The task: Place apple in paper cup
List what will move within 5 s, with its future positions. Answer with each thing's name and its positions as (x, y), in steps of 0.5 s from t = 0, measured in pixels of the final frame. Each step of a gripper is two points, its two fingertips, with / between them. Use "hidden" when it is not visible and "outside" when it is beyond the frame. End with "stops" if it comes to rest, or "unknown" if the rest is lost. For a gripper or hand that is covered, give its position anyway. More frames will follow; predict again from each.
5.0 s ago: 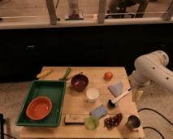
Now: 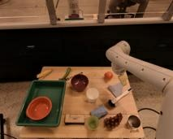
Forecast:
robot's right gripper: (123, 87)/(113, 73) (123, 86)/(112, 73) (122, 86)/(111, 74) (122, 85)/(110, 74) (122, 85)/(110, 75) (123, 84)/(110, 73) (121, 83)/(109, 73) (119, 83)/(107, 73) (117, 84)/(105, 74) (117, 84)/(105, 74) (114, 83)/(106, 77)

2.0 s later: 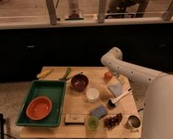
robot's right gripper: (122, 85)/(110, 75) (123, 84)/(110, 73) (121, 83)/(109, 73) (119, 83)/(107, 73) (117, 84)/(105, 74) (117, 84)/(105, 74) (114, 83)/(106, 77) (111, 80)/(110, 79) (110, 79)/(109, 78) (109, 78)/(109, 77) (110, 78)/(109, 77)

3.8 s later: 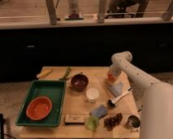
red apple: (111, 77) (111, 77) (110, 77) (110, 78) (109, 78) (109, 78) (108, 78) (108, 78) (108, 78) (107, 79) (106, 80)
robot's right gripper: (111, 79)/(110, 79) (110, 78)/(109, 78) (109, 77)/(108, 76) (110, 79)/(109, 78) (111, 79)/(110, 79) (111, 80)/(110, 79) (110, 79)/(109, 78) (108, 79)/(107, 78) (105, 79)/(104, 79) (103, 81)/(102, 80) (102, 83)/(101, 82)

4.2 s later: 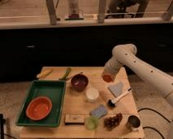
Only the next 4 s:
red apple: (107, 78) (106, 79) (105, 81) (105, 82) (104, 83) (103, 85) (102, 86) (101, 88) (100, 89)
robot's right gripper: (104, 80)/(103, 79) (103, 81)/(101, 81) (101, 83)/(100, 83) (100, 86)/(99, 85) (97, 89)/(96, 88) (97, 90)/(96, 90) (97, 92)/(96, 91) stops

